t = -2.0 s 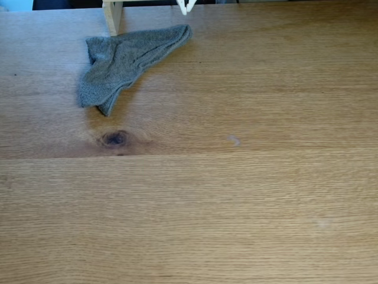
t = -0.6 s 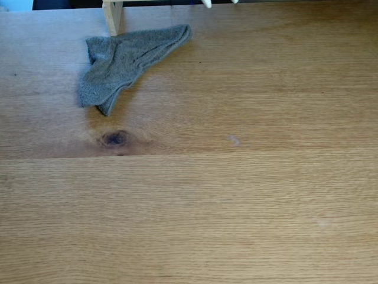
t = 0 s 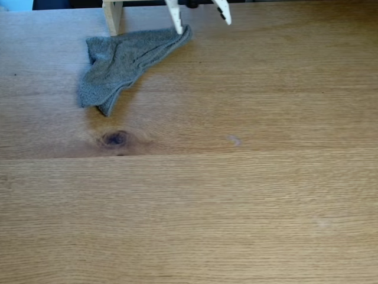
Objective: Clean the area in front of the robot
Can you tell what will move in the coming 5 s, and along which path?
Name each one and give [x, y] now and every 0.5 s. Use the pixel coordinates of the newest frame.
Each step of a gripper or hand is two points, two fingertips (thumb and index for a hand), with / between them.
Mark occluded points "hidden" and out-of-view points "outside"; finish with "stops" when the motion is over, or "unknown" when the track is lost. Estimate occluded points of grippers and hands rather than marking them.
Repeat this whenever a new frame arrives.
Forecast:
gray cloth: [125, 63] [125, 63] [125, 63] [119, 65] [112, 68] [137, 71] [185, 74] [233, 76] [253, 100] [267, 128] [215, 147]
white robot gripper: [180, 34]/[229, 24] [107, 42]/[163, 41] [100, 50]/[149, 50] [105, 57]/[137, 57] [108, 63]/[122, 64] [135, 62]/[143, 62] [176, 56]/[188, 54] [217, 50]/[232, 47] [237, 76]/[251, 71] [251, 111]/[263, 105] [203, 130]/[217, 129]
human hand: outside [346, 5]/[330, 3] [338, 20]/[324, 11] [346, 18]/[332, 21] [358, 11]/[344, 30] outside outside outside outside outside outside

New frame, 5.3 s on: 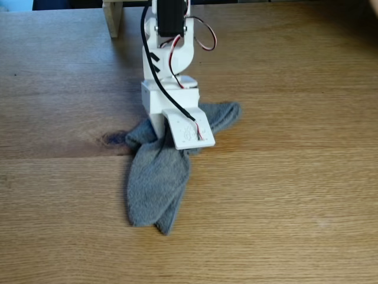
gray cloth: [170, 159] [232, 125] [188, 144] [152, 158] [237, 121] [267, 127] [257, 135] [194, 105] [132, 74] [82, 49] [81, 60]
white robot gripper: [162, 141]/[176, 143] [227, 102]/[241, 100] [183, 121]/[199, 124] [147, 135]/[165, 143] [227, 99]/[243, 95] [252, 108]/[266, 101] [239, 120]/[253, 113] [181, 93]/[195, 87] [123, 65]/[136, 61] [74, 42]/[86, 39] [65, 42]/[101, 49]

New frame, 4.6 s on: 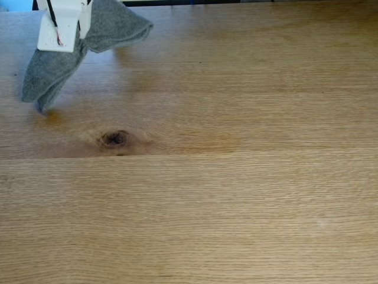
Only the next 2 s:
gray cloth: [79, 47] [81, 62] stops
white robot gripper: [71, 41]/[83, 38] [64, 43]/[104, 50] [125, 40]/[131, 37] [164, 25]/[169, 22] [165, 25]/[169, 22]

